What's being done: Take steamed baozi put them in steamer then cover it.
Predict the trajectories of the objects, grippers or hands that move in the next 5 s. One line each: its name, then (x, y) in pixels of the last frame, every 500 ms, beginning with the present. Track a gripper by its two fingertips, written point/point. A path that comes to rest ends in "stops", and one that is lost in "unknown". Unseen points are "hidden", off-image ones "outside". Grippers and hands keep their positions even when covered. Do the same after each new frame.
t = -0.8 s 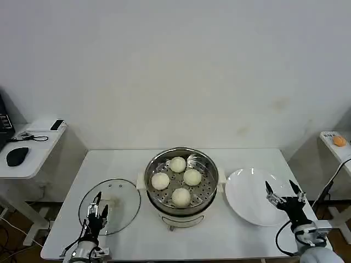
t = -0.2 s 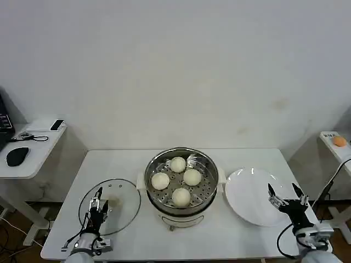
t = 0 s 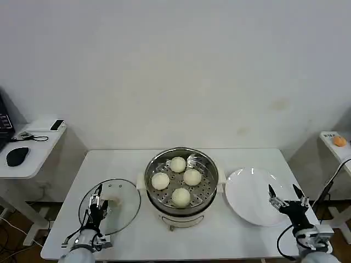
glass lid with cream handle: (110, 207) (110, 207) (110, 205) (108, 205) (103, 205) (105, 200) (121, 187) (138, 173) (168, 170) (178, 169) (179, 173)
robot's left gripper: (105, 187)/(111, 198) (108, 182)/(113, 193) (111, 187)/(111, 187) (111, 190)/(111, 190) (108, 190)/(108, 190) (97, 184)/(97, 184) (80, 163)/(80, 163) (129, 153)/(129, 153) (175, 150)/(175, 150) (185, 150)/(185, 150) (183, 153)/(183, 153)
robot's right gripper: (272, 182)/(293, 182) (272, 185)/(293, 186) (271, 187)/(292, 187) (271, 188)/(292, 188) (274, 183)/(295, 183) (271, 176)/(292, 176) (270, 175)/(290, 175) (277, 180)/(299, 180) (284, 184)/(306, 184) (283, 183)/(305, 182) (277, 183)/(298, 181)

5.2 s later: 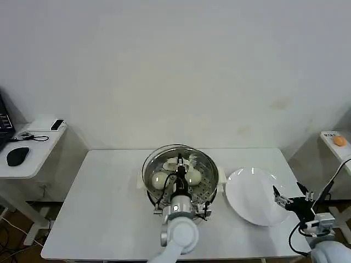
robot's left gripper: (183, 156)/(183, 156) (184, 157)/(184, 157) (185, 157)/(185, 157) (186, 158)/(186, 158) (187, 153)/(188, 167) (186, 151)/(188, 165) (186, 152)/(189, 167) (181, 153)/(184, 168) (170, 155)/(175, 170) (126, 146)/(142, 160) (103, 171)/(124, 179)
robot's right gripper: (276, 183)/(296, 181) (273, 183)/(294, 181) (273, 184)/(293, 181) (273, 185)/(293, 182) (273, 184)/(293, 181) (273, 185)/(293, 182) (272, 184)/(292, 181) (271, 185)/(291, 182) (270, 184)/(290, 181) (266, 183)/(285, 181) (256, 188)/(275, 187)

